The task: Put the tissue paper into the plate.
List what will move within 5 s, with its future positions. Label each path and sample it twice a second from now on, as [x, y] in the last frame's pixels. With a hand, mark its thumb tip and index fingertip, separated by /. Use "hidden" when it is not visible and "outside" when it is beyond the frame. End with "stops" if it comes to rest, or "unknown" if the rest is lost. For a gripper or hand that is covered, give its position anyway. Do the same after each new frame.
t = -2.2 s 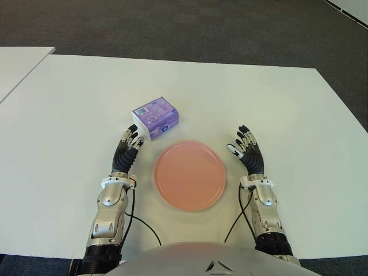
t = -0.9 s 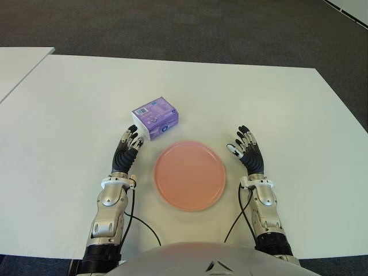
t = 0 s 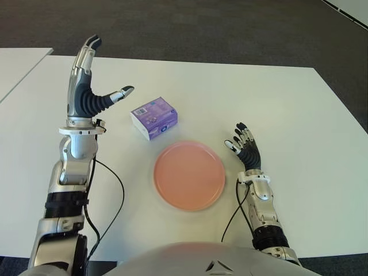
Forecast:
left robot hand: [133, 88]/[100, 40] [141, 87]/[117, 40] [156, 97]/[141, 54] [171, 109]/[167, 70] [176, 119]/[176, 84] [177, 127]/[177, 95] [171, 128]/[171, 97] [166, 123]/[165, 91] [166, 117]/[163, 84] [167, 118]/[164, 85] [167, 123]/[163, 91]

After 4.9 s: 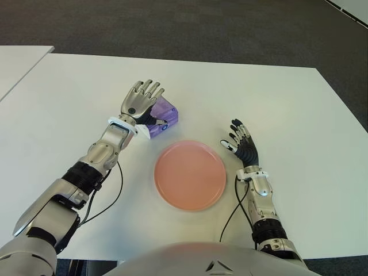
purple tissue pack: [155, 118] [155, 118] [155, 117] [156, 117] [156, 117] [156, 116] [156, 116] [155, 116] [152, 108] stops
left robot hand: [167, 122]/[163, 90] [167, 132]/[163, 102] [168, 134]/[161, 107] [169, 133]/[162, 107] [170, 132]/[162, 105] [170, 131]/[162, 102] [164, 122]/[158, 89] [160, 118]/[154, 85] [156, 120]/[152, 94] [161, 129]/[154, 100] [163, 131]/[157, 103]

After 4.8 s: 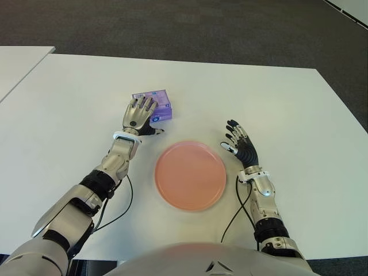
left robot hand: [163, 131]/[156, 103] [164, 132]/[157, 104] [163, 129]/[156, 100] [161, 124]/[155, 94] [161, 119]/[154, 87] [162, 115]/[155, 82] [162, 118]/[156, 87] [163, 124]/[159, 94] [163, 126]/[160, 98] [161, 125]/[158, 97] [159, 120]/[156, 92]

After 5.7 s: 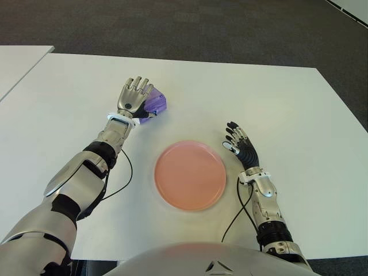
purple tissue pack: [145, 104] [145, 104] [145, 104] [143, 103] [142, 103] [140, 103] [139, 104] [137, 105] [134, 106] [131, 108] [128, 109]
left robot hand: [156, 114]/[152, 85] [158, 114]/[154, 84] [158, 114]/[154, 85] [156, 118]/[151, 90] [155, 121]/[148, 95] [155, 121]/[146, 96] [155, 121]/[144, 97] [152, 121]/[142, 98] [146, 119]/[139, 98] [143, 119]/[136, 98] [141, 120]/[134, 100]
right robot hand: [224, 143]/[227, 136] [224, 145]/[227, 138] [224, 146]/[227, 139] [224, 147]/[226, 139] [223, 148]/[226, 139] [225, 148]/[227, 139] [227, 147]/[229, 139] [229, 147]/[231, 138] [231, 148]/[234, 138] stops

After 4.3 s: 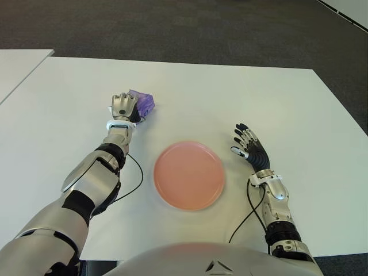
purple tissue pack: [133, 107] [129, 108] [128, 109] [131, 109] [148, 98] [161, 89] [172, 84] [183, 106] [191, 146] [194, 170] [189, 173]
left robot hand: [144, 118]/[137, 98] [141, 119]/[134, 99] [141, 120]/[135, 100] [145, 119]/[138, 100] [162, 107]/[152, 86] [173, 97]/[162, 75] [183, 93]/[171, 68] [192, 117]/[184, 89] [198, 159]/[198, 128] [200, 185]/[205, 153] [195, 189]/[202, 159]

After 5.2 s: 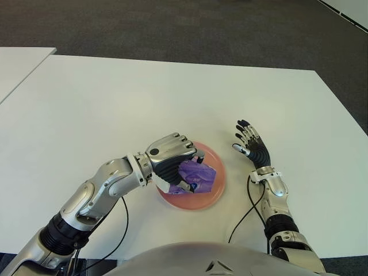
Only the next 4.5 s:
purple tissue pack: [187, 174] [186, 160] [189, 152] [189, 150] [189, 151] [190, 154] [193, 165] stops
left robot hand: [193, 190]/[200, 161] [192, 175]/[200, 150] [194, 170]/[201, 144] [195, 167]/[201, 141] [195, 167]/[201, 141] [195, 171]/[202, 144] [191, 184]/[208, 151] [195, 189]/[213, 150] [194, 189]/[212, 150] [191, 178]/[208, 137]

